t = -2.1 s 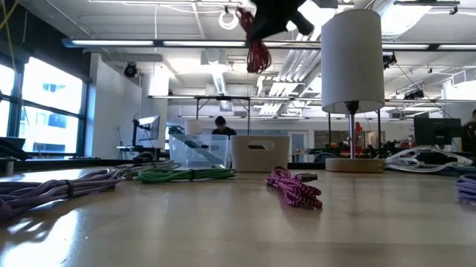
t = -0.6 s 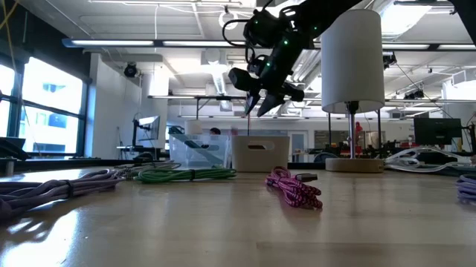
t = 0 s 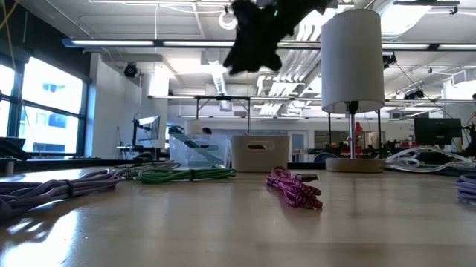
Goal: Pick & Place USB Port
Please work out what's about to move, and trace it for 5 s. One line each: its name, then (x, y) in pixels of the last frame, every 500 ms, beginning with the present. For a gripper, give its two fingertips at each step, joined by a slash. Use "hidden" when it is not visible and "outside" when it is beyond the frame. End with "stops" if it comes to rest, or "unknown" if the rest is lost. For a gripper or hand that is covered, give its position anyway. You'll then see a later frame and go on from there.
grey coiled USB cable: (146, 171) (146, 171) (146, 171) (146, 171) (146, 171) (146, 171) (146, 171) (146, 171) (146, 171) (144, 170) (133, 162)
robot's left gripper: outside outside outside outside (151, 15)/(148, 4) (143, 59)/(148, 34) (137, 117)/(152, 104) (134, 150)/(150, 146) (139, 157)/(156, 154) (128, 183)/(139, 184) (125, 175)/(125, 175)
robot's right gripper: (224, 62)/(229, 69) outside outside outside outside outside outside outside outside outside outside

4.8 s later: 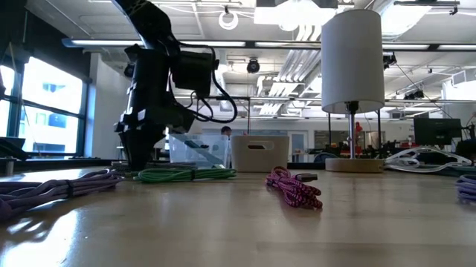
grey coiled USB cable: (141, 170) (158, 107) (204, 42) (208, 70) (211, 101) (213, 119) (212, 125) (214, 148) (214, 155) stops
robot's left gripper: (127, 184)/(128, 184) (173, 103)/(174, 103) (208, 40)/(208, 39) (202, 87)/(203, 86) (211, 109)/(211, 109) (209, 124)/(210, 124) (207, 129)/(209, 128) (203, 130)/(212, 127) (219, 93)/(226, 80) (201, 5)/outside outside

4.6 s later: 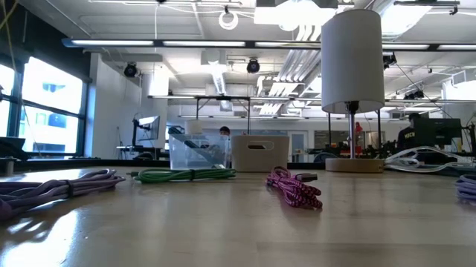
purple coiled USB cable: (54, 191) (54, 191) (54, 191) (54, 191) (54, 191) (54, 191) (54, 191) (56, 193) (59, 194) (86, 160) (155, 79)
robot's left gripper: outside outside outside (53, 8)/outside (48, 39)/(72, 14) (59, 129)/(95, 125) (66, 135)/(99, 136) (56, 161)/(91, 166) (58, 196)/(95, 200) (67, 210)/(69, 211) (167, 80)/(168, 79)

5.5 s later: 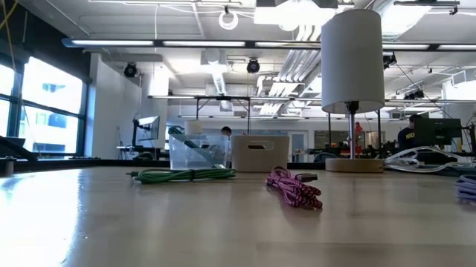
purple coiled USB cable: hidden hidden hidden hidden hidden hidden hidden hidden (266, 27) (259, 43) (253, 73)
robot's left gripper: outside outside outside outside outside outside outside outside (167, 3)/(164, 1) (131, 4)/(125, 4) (118, 22)/(109, 22)
robot's right gripper: outside outside outside outside outside outside outside outside outside (239, 38)/(240, 38) (246, 61)/(247, 61)

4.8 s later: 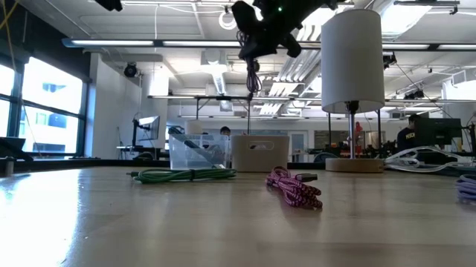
purple coiled USB cable: (251, 64) (257, 91) (257, 109) (255, 125) (253, 144) (253, 148) stops
robot's left gripper: (121, 11)/(114, 11) (113, 37)/(103, 38) (111, 37)/(101, 38) (111, 37)/(101, 38) (108, 37)/(97, 37) (103, 37)/(90, 35) (138, 26)/(131, 21) (174, 62)/(174, 58) (179, 115)/(185, 112) (181, 148)/(190, 145) (177, 155)/(185, 153)
robot's right gripper: (241, 56)/(242, 57) (251, 82)/(252, 83) (255, 107)/(256, 107) (246, 106)/(256, 109) (243, 100)/(255, 104) (212, 21)/(215, 35) outside outside outside outside outside

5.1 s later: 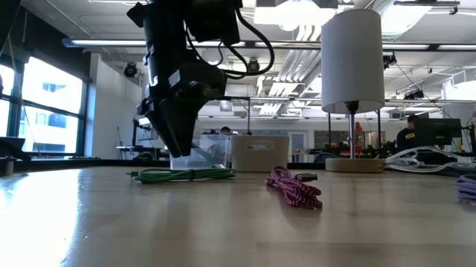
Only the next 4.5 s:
green coiled USB cable: (184, 175) (184, 175) (186, 174) (196, 142) (209, 94) hidden hidden hidden hidden hidden
robot's left gripper: (177, 155)/(185, 153) (177, 166)/(185, 165) (172, 183)/(176, 183) (180, 165)/(180, 165) (232, 29)/(232, 29) outside outside outside outside outside

